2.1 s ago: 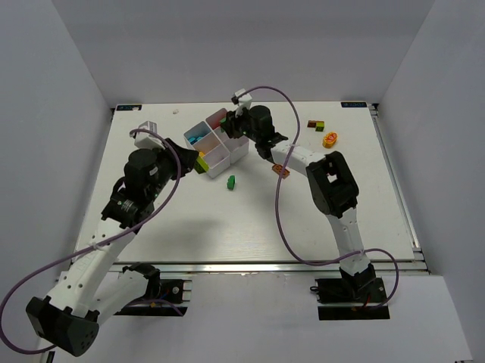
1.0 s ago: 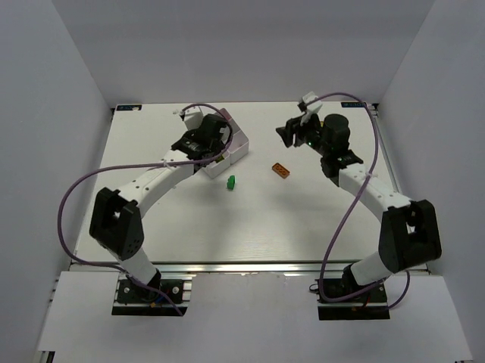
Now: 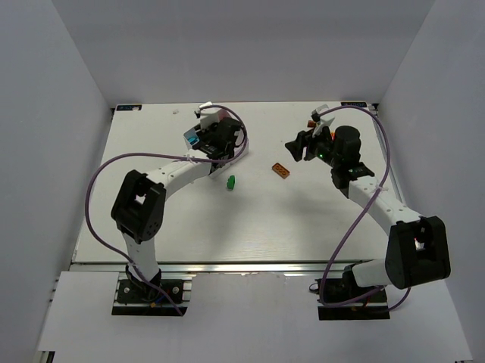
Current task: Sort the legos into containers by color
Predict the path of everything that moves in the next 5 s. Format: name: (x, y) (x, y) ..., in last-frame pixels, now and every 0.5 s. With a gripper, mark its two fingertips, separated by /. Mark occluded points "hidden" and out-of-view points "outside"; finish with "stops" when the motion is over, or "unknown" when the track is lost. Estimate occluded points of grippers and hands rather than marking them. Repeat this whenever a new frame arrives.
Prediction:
rounded yellow-orange lego: (330, 140) hidden (330, 140) (330, 140) (329, 140) (328, 141) (323, 142) (284, 138) (227, 139) (204, 135) (206, 139)
robot's left gripper: (204, 139)/(213, 135) (200, 145)/(218, 137) (197, 144)/(219, 134) (177, 150)/(200, 137) (167, 173)/(188, 158) (165, 178)/(186, 163) (163, 177)/(183, 161) (152, 179)/(171, 162) (151, 179)/(170, 162) (148, 182)/(166, 165) (146, 186)/(163, 169)
robot's right gripper: (286, 143)/(299, 137) (293, 142)/(308, 136) (303, 133)/(317, 131) (315, 127)/(332, 130) (323, 138)/(341, 141) (323, 138)/(338, 140) (319, 138)/(331, 139) (272, 135)/(281, 131) (221, 147)/(229, 139) (200, 143)/(208, 134) (201, 142)/(211, 132)

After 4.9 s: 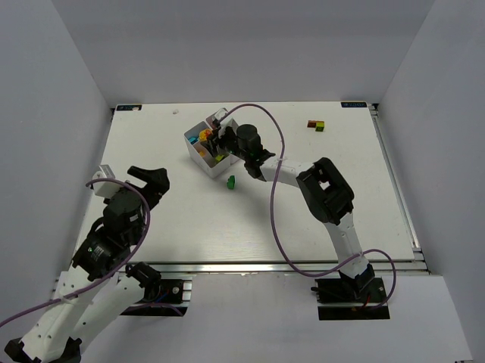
rounded yellow-orange lego: (205, 135) (208, 150) stops
dark green lego brick: (231, 182) (231, 182) (231, 182) (231, 182) (231, 182) (230, 182) (230, 182) (229, 181) (230, 177) (231, 130) (228, 134)
robot's left gripper: (145, 186)/(163, 168) (146, 188)/(163, 170) (148, 186)/(165, 168) (154, 188)/(171, 171) (152, 189)/(168, 172) (154, 190)/(171, 173) (155, 190)/(171, 173) (155, 191)/(172, 173) (156, 190)/(173, 173) stops
robot's right gripper: (202, 142)/(210, 132) (200, 144)/(212, 131) (220, 148)/(228, 132) (234, 191)/(239, 175) (235, 193)/(235, 176) (229, 191)/(230, 175) (229, 191)/(229, 174) (228, 186)/(226, 175) (229, 184)/(228, 176) (229, 127)/(235, 121) (226, 133)/(232, 128)

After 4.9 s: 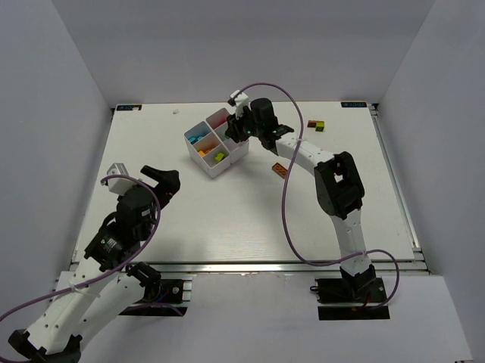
brown lego plate: (315, 124) (315, 124) (315, 124) (315, 124) (315, 124) (315, 124) (315, 124) (315, 124) (314, 124) (312, 130) (299, 144)
lime green lego brick: (320, 126) (320, 126) (320, 126) (320, 126) hidden hidden hidden hidden hidden hidden (296, 150)
robot's left gripper: (158, 188)/(175, 171) (159, 188)/(177, 171) (160, 187)/(178, 171) (161, 186)/(178, 169) (170, 183)/(187, 168) (175, 183)/(193, 168) (178, 185)/(196, 170) (180, 184)/(198, 169) (181, 180)/(200, 165) (184, 178)/(204, 164) (211, 175)/(230, 164)
robot's right gripper: (227, 132)/(232, 127) (226, 133)/(232, 127) (225, 133)/(233, 126) (233, 134)/(241, 125) (287, 121)/(300, 115) (309, 126)/(327, 123) (316, 124)/(332, 123) (314, 126)/(326, 125) (316, 128)/(325, 128) (315, 129)/(322, 129) (304, 137)/(310, 132)

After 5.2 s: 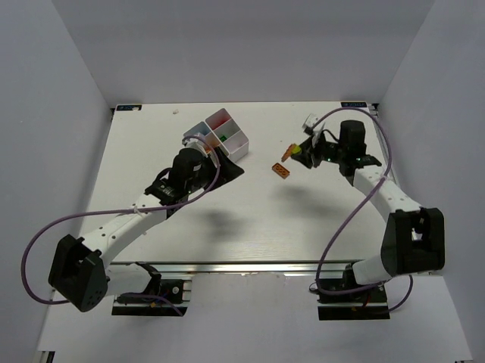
brown lego plate: (289, 152) (263, 184) (254, 191) (254, 189) (253, 188) (248, 185) (239, 180) (197, 164) (181, 166) stops
lime green lego brick: (296, 150) (270, 179) (261, 185) (259, 182) (258, 181) (258, 182) (256, 181) (236, 161) hidden hidden hidden
robot's left gripper: (225, 178)/(242, 169) (241, 180)/(254, 174) (244, 188)/(255, 184) (250, 193)/(256, 191) (251, 194)/(258, 191) (252, 194)/(257, 192) (231, 183)/(237, 180) (198, 175)/(205, 171) (184, 177)/(191, 172) stops
robot's right gripper: (291, 155)/(295, 148) (263, 190)/(264, 180) (257, 190)/(258, 181) (256, 189)/(256, 179) (255, 188)/(256, 179) (254, 187)/(255, 177) (255, 189)/(256, 180) (231, 166)/(235, 158) (208, 162)/(213, 156) (212, 164)/(217, 158) (209, 163)/(218, 154)

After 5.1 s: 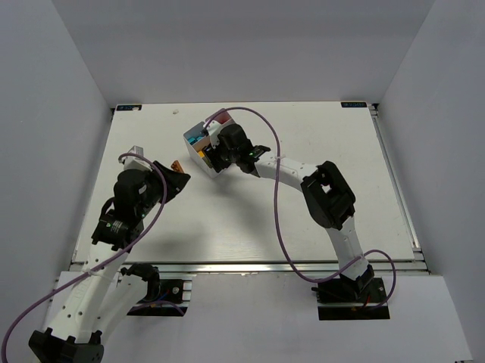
brown lego plate: hidden (281, 170) (281, 170) (281, 170) (281, 170) (279, 164) (267, 150) (243, 137) (235, 136) (235, 143) (235, 149)
robot's left gripper: (181, 179)/(188, 174) (182, 177)/(189, 171) (190, 176)/(196, 171) stops
robot's right gripper: (209, 163)/(218, 154) (222, 153)/(232, 143) (274, 169)/(291, 157) (275, 172)/(286, 164) (273, 170)/(283, 163) (275, 169)/(280, 165) (259, 138)/(265, 133) (233, 135)/(238, 130) (229, 131)/(234, 126) stops

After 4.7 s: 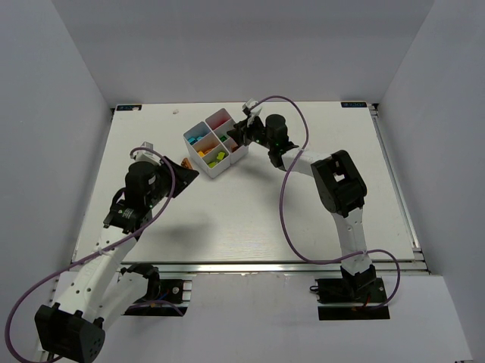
brown lego plate: (187, 166) (194, 168) (202, 174) (196, 179) (191, 181) (192, 181) (192, 182) (192, 182) (214, 166) (240, 147) (236, 142)
robot's left gripper: (191, 177)/(197, 172) (194, 175)/(200, 170) (206, 189)/(212, 188) (194, 186)/(202, 187) (190, 187)/(199, 188) (191, 187)/(199, 188) (192, 188)/(200, 188) (191, 187)/(200, 188) (172, 187)/(194, 183) (165, 188)/(186, 181) (160, 184)/(181, 175)
robot's right gripper: (228, 131)/(234, 125) (228, 142)/(233, 133) (238, 155)/(236, 141) (211, 158)/(222, 154) (197, 169)/(209, 164) (191, 174)/(200, 171) (186, 178)/(194, 176) (188, 176)/(188, 176) (193, 165)/(195, 164) (237, 141)/(238, 140) (232, 136)/(233, 135)

